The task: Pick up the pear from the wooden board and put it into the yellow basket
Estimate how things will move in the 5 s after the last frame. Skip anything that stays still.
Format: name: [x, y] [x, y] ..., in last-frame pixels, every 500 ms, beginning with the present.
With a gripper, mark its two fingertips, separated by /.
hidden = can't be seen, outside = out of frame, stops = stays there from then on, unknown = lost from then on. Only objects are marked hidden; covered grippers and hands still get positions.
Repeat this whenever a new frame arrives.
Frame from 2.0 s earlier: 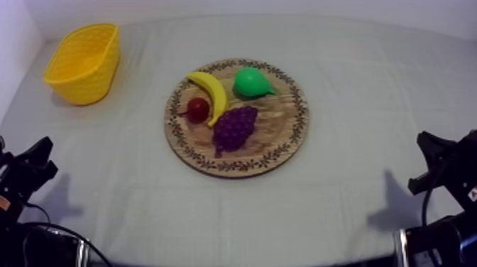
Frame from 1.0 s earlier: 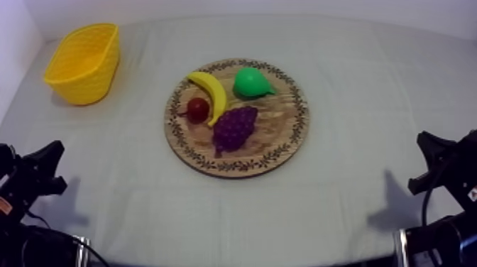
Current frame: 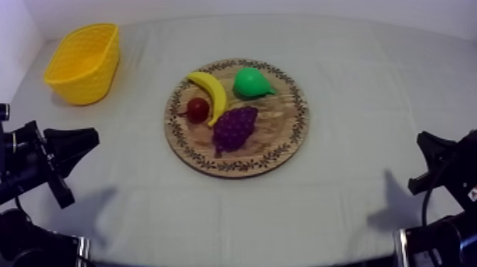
robot's left gripper: [100, 137]/[100, 137] [130, 114]/[130, 114] [171, 83]/[171, 83] [211, 56]/[211, 56] [239, 55]/[239, 55] [243, 54]/[243, 54] [242, 53]/[242, 53] [237, 52]/[238, 56] [225, 49]/[234, 67] [222, 52]/[237, 78] [231, 63]/[249, 92]

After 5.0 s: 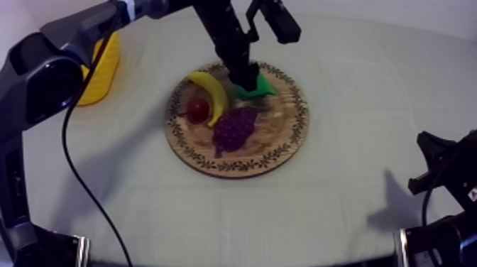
green toy pear: [252, 83] [251, 84] [250, 85] [250, 84] [256, 72] [248, 57] [202, 33] [136, 19] [84, 19] [64, 28] [67, 39]
robot's left gripper: [231, 63]/[249, 92] [237, 73]/[257, 102] [240, 77]/[259, 101] [241, 81]/[257, 100] [245, 67]/[262, 88] [235, 50]/[255, 74] [191, 28]/[212, 50] [128, 19]/[149, 35] [73, 20]/[95, 30] [45, 29]/[67, 34] [57, 42]/[79, 44]

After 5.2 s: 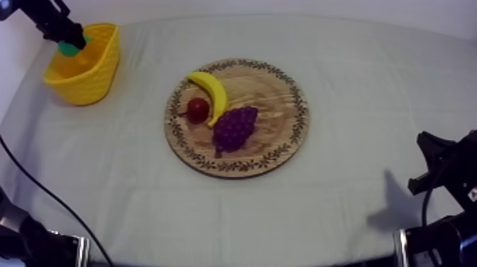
green toy pear: [72, 44] [81, 61] [75, 76] [74, 76] [81, 68] [86, 63] stops
robot's left gripper: [64, 48]/[85, 51] [73, 60]/[94, 61] [70, 63]/[100, 64] [70, 56]/[90, 55] [71, 45]/[79, 45] [74, 38]/[77, 38] [69, 51]/[69, 51] [73, 83]/[73, 83] [68, 117]/[68, 117] [64, 146]/[64, 146] [54, 149]/[54, 149]

